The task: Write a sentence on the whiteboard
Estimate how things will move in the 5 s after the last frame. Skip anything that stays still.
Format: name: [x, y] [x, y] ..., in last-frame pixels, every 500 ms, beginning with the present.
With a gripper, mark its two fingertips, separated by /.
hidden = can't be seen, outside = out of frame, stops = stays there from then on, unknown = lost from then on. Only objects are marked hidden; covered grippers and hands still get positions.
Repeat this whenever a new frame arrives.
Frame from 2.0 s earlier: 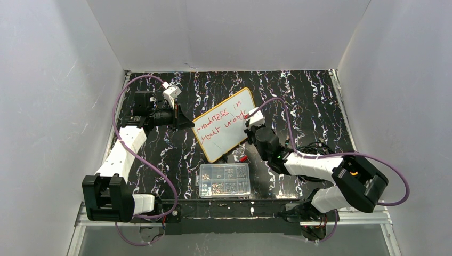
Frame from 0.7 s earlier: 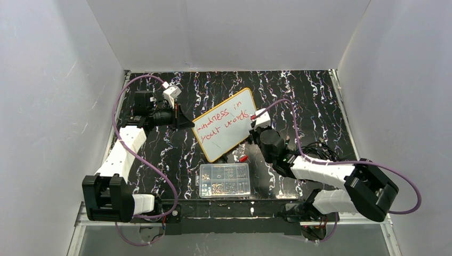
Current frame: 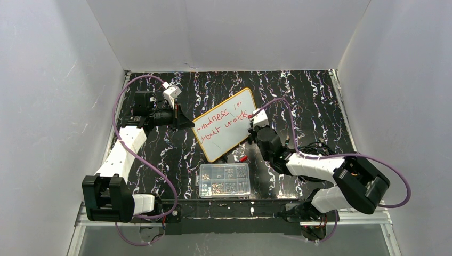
white marker pen: hidden hidden hidden [252, 137] [243, 151] [235, 167] [237, 170] hidden [244, 152] [248, 147] hidden
robot's left gripper: [194, 124]/[195, 124] [194, 124]/[195, 124] [192, 123]/[195, 124] [179, 117]/[191, 124] [205, 129]/[212, 144] [232, 168]/[232, 181] [234, 178]/[234, 180] [239, 172]/[239, 174] [241, 167]/[241, 168] [243, 153]/[251, 161] [246, 152]/[252, 159]
robot's right gripper: [255, 124]/[257, 123] [253, 124]/[255, 123] [258, 121]/[259, 120] [260, 129]/[261, 129] [244, 153]/[245, 153] [237, 170]/[238, 169] [236, 171]/[237, 169] [236, 163]/[242, 156] [241, 148]/[242, 147] [271, 122]/[273, 122] [298, 117]/[300, 117]

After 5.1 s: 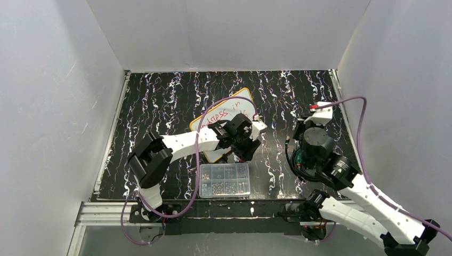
white marker pen: hidden hidden hidden hidden [296, 124] [280, 129] [259, 136] [252, 141] stops
red marker cap: hidden hidden hidden hidden [258, 139] [251, 145] [242, 151] stops
robot's left gripper: [246, 153]/[251, 159] [243, 156]/[247, 162] [242, 157]/[246, 161] [245, 160]/[246, 161] [249, 153]/[250, 154] [247, 146]/[248, 147] [242, 153]/[243, 154] stops
robot's right gripper: [299, 116]/[302, 117] [303, 116]/[305, 116] [303, 116]/[306, 117] [304, 117]/[307, 117] [302, 117]/[304, 117] [289, 117]/[291, 117] [261, 127]/[262, 126] [257, 129]/[258, 128] stops

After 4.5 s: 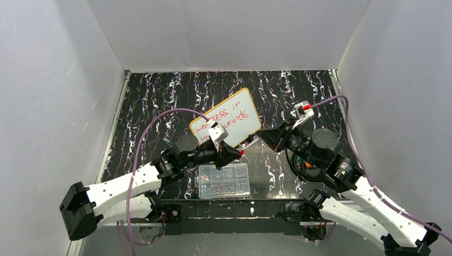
white marker pen: [252, 142] [252, 142] [252, 143] [250, 144] [245, 147] [242, 148] [240, 150] [241, 153] [261, 161] [273, 152] [277, 146]
red marker cap: [242, 153] [242, 153] [242, 153] [241, 154] [239, 155] [237, 158] [236, 161] [238, 166] [260, 171] [272, 164] [275, 158]
robot's left gripper: [241, 153]/[241, 154] [241, 153]/[241, 154] [241, 153]/[241, 154] [241, 153]/[241, 154] [239, 155]/[240, 157] [238, 156]/[239, 157] [238, 159]/[238, 160] [237, 160]/[237, 161] [223, 131]/[234, 144] [185, 105]/[204, 110] [134, 108]/[156, 100]
robot's right gripper: [257, 131]/[259, 130] [257, 131]/[258, 130] [256, 131]/[258, 131] [253, 133]/[254, 133] [245, 138]/[246, 137] [241, 138]/[242, 138] [239, 144]/[241, 143] [238, 145]/[239, 145] [261, 151]/[262, 151] [271, 137]/[288, 138] [283, 111]/[304, 113]

